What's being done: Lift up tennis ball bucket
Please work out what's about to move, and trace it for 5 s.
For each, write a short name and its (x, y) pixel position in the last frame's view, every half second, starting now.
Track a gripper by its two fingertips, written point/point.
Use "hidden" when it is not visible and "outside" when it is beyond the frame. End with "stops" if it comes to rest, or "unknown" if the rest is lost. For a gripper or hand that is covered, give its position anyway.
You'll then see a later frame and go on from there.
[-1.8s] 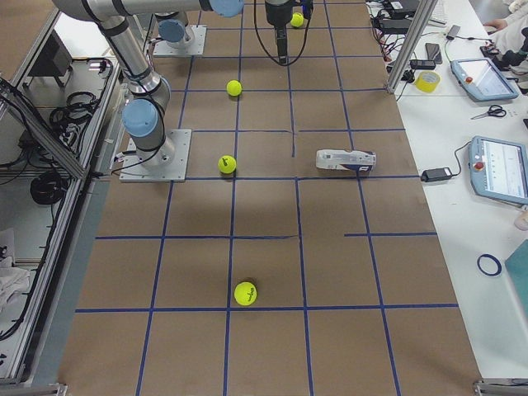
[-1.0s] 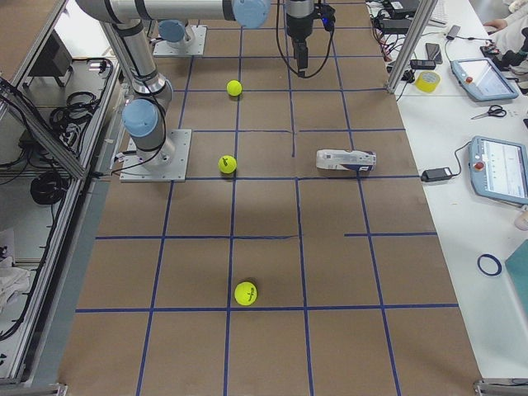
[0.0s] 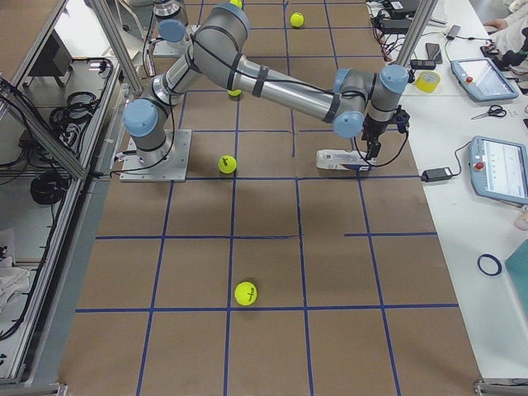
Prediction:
clear tennis ball can with white label: (346, 160) (346, 160) (346, 160) (344, 157) (339, 147) (334, 136) (328, 123) (318, 104) (308, 85) (301, 76) (298, 77)
robot's right gripper: (364, 140)/(367, 159) (368, 149)/(370, 167) (364, 150)/(366, 167) (359, 154)/(360, 172) (360, 158)/(362, 171) (360, 145)/(362, 157) (335, 118)/(341, 126) (317, 90)/(325, 96) (308, 76)/(318, 78) (295, 69)/(306, 69) (293, 71)/(303, 70)

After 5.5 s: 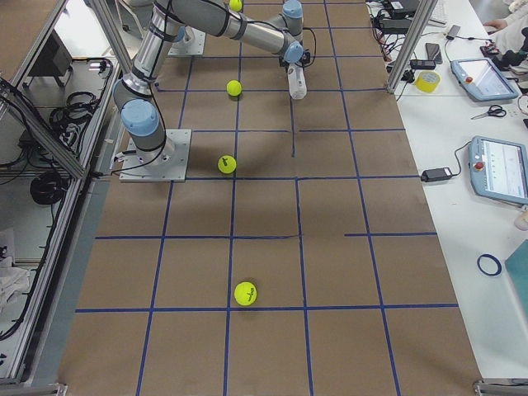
clear tennis ball can with white label: (295, 78) (295, 78) (295, 78) (295, 78) (295, 78) (295, 78) (296, 77) (299, 77) (302, 76) (311, 61) (313, 53)
robot's left gripper: outside outside outside (283, 18)/(285, 23) (290, 43)/(292, 43) (293, 57)/(296, 55) (292, 62)/(295, 59) (294, 62)/(294, 61) (301, 51)/(301, 51) (308, 38)/(308, 38) (309, 35)/(309, 35)
robot's right gripper: (289, 72)/(301, 70) (284, 62)/(303, 61) (295, 60)/(315, 63) (305, 73)/(324, 82) (300, 64)/(315, 78) (298, 60)/(308, 76) stops

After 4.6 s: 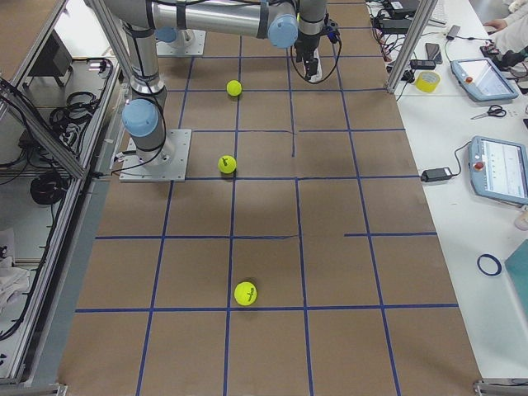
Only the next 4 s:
robot's left gripper: (309, 37)/(309, 37) (309, 36)/(309, 36) (313, 39)/(313, 39) (311, 38)/(310, 43) (312, 27)/(311, 39) (313, 13)/(312, 25) outside/(301, 8) outside/(283, 1) outside
robot's right gripper: (299, 63)/(307, 80) (299, 63)/(307, 79) (299, 62)/(307, 78) (295, 59)/(302, 75) (287, 53)/(291, 69) (287, 55)/(291, 71) stops

